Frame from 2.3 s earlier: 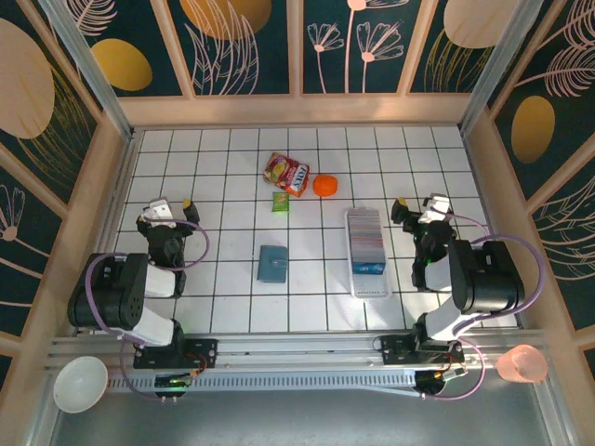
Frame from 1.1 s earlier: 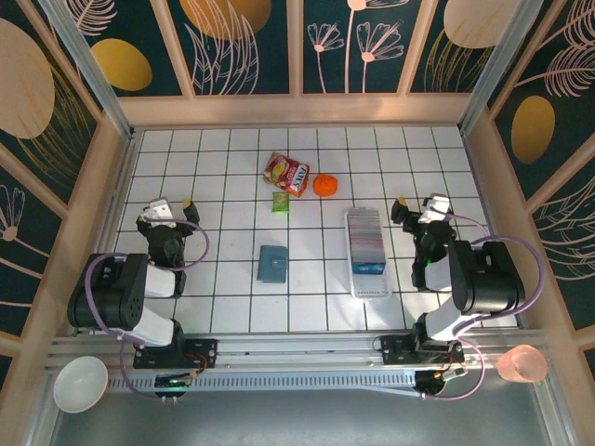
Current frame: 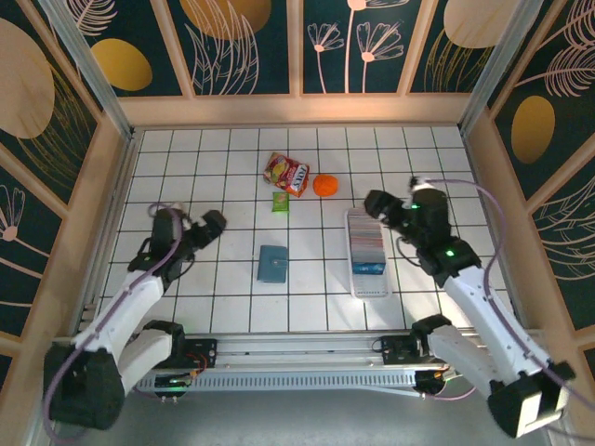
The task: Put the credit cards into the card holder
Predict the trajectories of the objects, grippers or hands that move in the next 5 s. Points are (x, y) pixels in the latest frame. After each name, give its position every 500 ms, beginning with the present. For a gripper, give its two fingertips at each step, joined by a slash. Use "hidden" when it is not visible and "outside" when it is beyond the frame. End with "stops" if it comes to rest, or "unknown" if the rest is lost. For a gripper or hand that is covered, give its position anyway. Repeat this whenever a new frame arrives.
blue card holder: (272, 264) (272, 264) (272, 264) (272, 264) (273, 264) (274, 264) (275, 264) (277, 247) (270, 208) (268, 197) (267, 195)
robot's left gripper: (197, 236)/(219, 218) (232, 257)/(256, 248) (242, 261)/(256, 256) (248, 266)/(261, 261) (253, 270)/(265, 266) (258, 273)/(269, 268) (265, 274)/(272, 270) (271, 262)/(271, 262) (261, 214)/(261, 214) (258, 205)/(258, 205) (258, 204)/(258, 204)
robot's right gripper: (370, 196)/(392, 207) (305, 243)/(305, 243) (287, 246)/(287, 246) (285, 248)/(285, 248) (287, 250)/(287, 250) (287, 250)/(287, 250) (288, 250)/(288, 250) (293, 251)/(296, 251) (300, 208)/(319, 206) (277, 205)/(292, 204) (266, 199)/(282, 199)

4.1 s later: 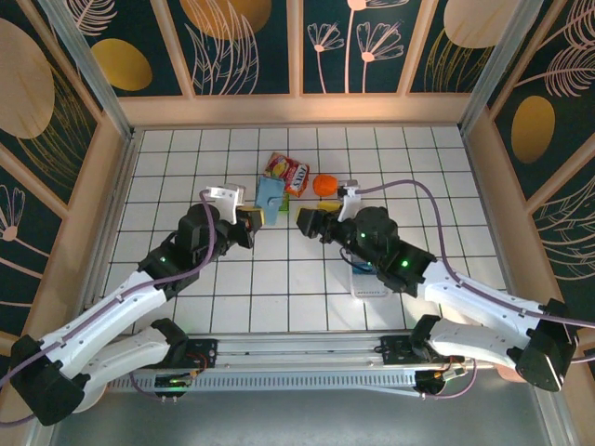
blue card holder: (269, 200) (268, 197) (267, 194) (266, 193) (265, 195) (272, 211) (275, 221) (275, 230) (276, 245) (277, 260) (275, 261)
robot's left gripper: (259, 210)/(259, 210) (258, 204)/(258, 204) (259, 204)/(259, 204) (258, 205)/(258, 205) (255, 204)/(255, 204) (271, 222)/(271, 222) (266, 231)/(266, 231) (268, 232)/(268, 232) (273, 252)/(273, 252) (255, 270)/(273, 264) (251, 259)/(275, 252)
robot's right gripper: (299, 209)/(318, 205) (273, 203)/(288, 202) (266, 200)/(282, 200) (270, 197)/(285, 197) (299, 199)/(311, 201) (300, 209)/(313, 210) (293, 223)/(306, 224) (293, 224)/(295, 224) (299, 246)/(299, 246) (298, 259)/(298, 259) (291, 255)/(291, 255)

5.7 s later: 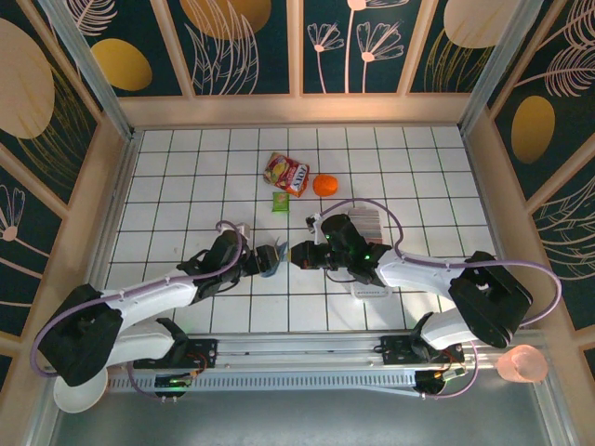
blue card holder: (274, 257) (275, 256) (275, 260) (280, 261) (281, 261) (281, 262) (284, 265) (287, 268) stops
robot's left gripper: (252, 259)/(272, 254) (257, 255)/(263, 253) (255, 269)/(259, 267) (252, 261)/(260, 257) (251, 262)/(255, 260) (251, 265)/(253, 264) (254, 268)/(255, 268) (257, 270)/(257, 270) stops
robot's right gripper: (290, 256)/(290, 256) (296, 257)/(296, 257) (310, 254)/(310, 254) (315, 256)/(315, 256) (319, 256)/(325, 256) (299, 250)/(309, 250) (290, 265)/(301, 265) (288, 268)/(300, 268) (274, 264)/(286, 265) (271, 263)/(282, 264) (296, 267)/(307, 269)

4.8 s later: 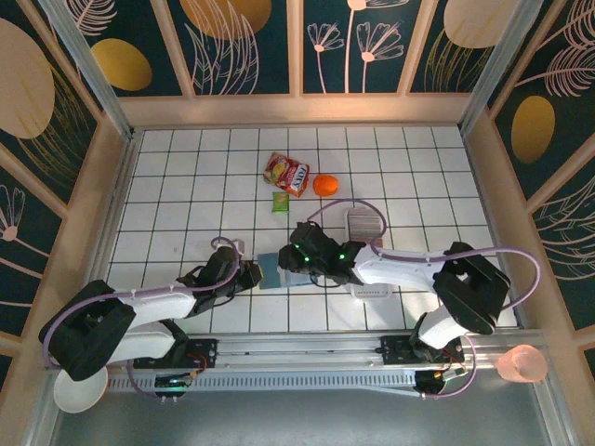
robot's left gripper: (259, 272)/(259, 272) (259, 272)/(259, 272) (259, 272)/(259, 272) (259, 273)/(259, 273) (259, 273)/(259, 273) (258, 274)/(258, 274) (257, 274)/(257, 274) (255, 271)/(257, 271) (250, 271)/(252, 270) (244, 268)/(246, 267) (244, 267)/(246, 266)
robot's right gripper: (283, 258)/(294, 260) (298, 271)/(309, 272) (292, 273)/(305, 274) (279, 271)/(293, 273) (269, 271)/(283, 273) (264, 268)/(277, 271) (262, 268)/(274, 272) (260, 267)/(276, 272) (258, 266)/(275, 271) (261, 263)/(273, 269) (281, 267)/(291, 270)

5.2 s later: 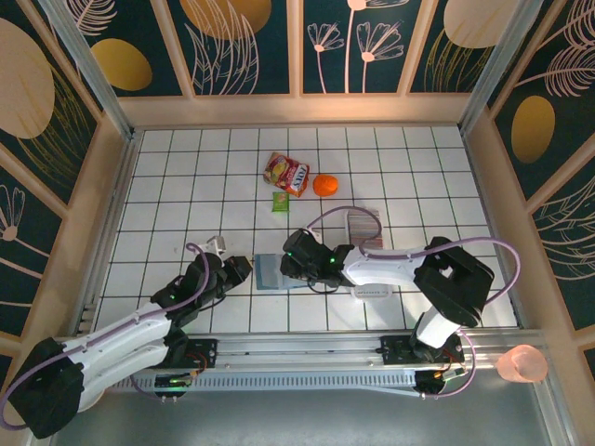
robot's left gripper: (248, 262)/(249, 261) (251, 252)/(251, 252) (255, 261)/(255, 261) (260, 263)/(260, 263) (251, 262)/(256, 259) (247, 276)/(256, 271) (255, 277)/(263, 273) (261, 272)/(269, 269) (247, 254)/(268, 249) (250, 258)/(258, 256) (253, 263)/(257, 262)
robot's right gripper: (287, 265)/(297, 267) (274, 267)/(274, 267) (270, 275)/(274, 275) (268, 279)/(270, 278) (288, 240)/(292, 239) (316, 214)/(337, 196) (339, 258)/(346, 228) (359, 270)/(362, 234) (368, 276)/(366, 241) (367, 273)/(363, 239) (365, 271)/(360, 239)

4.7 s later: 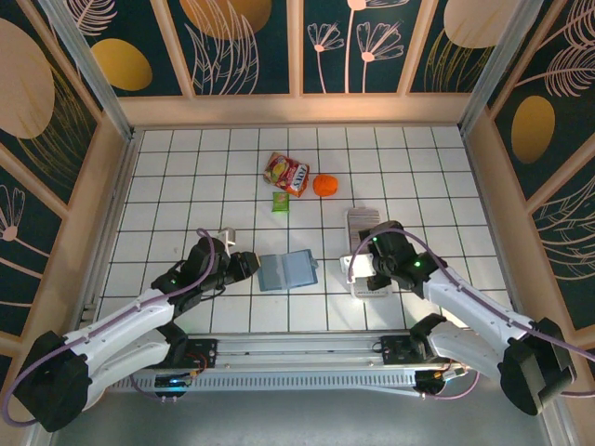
robot's right gripper: (367, 273)/(361, 240) (366, 272)/(360, 242) (366, 268)/(362, 245) (367, 267)/(364, 254) (367, 265)/(365, 256) (368, 264)/(366, 257) (368, 263)/(367, 257) (368, 261)/(367, 257) (369, 260)/(369, 259) (359, 251)/(359, 251) (336, 216)/(336, 216)

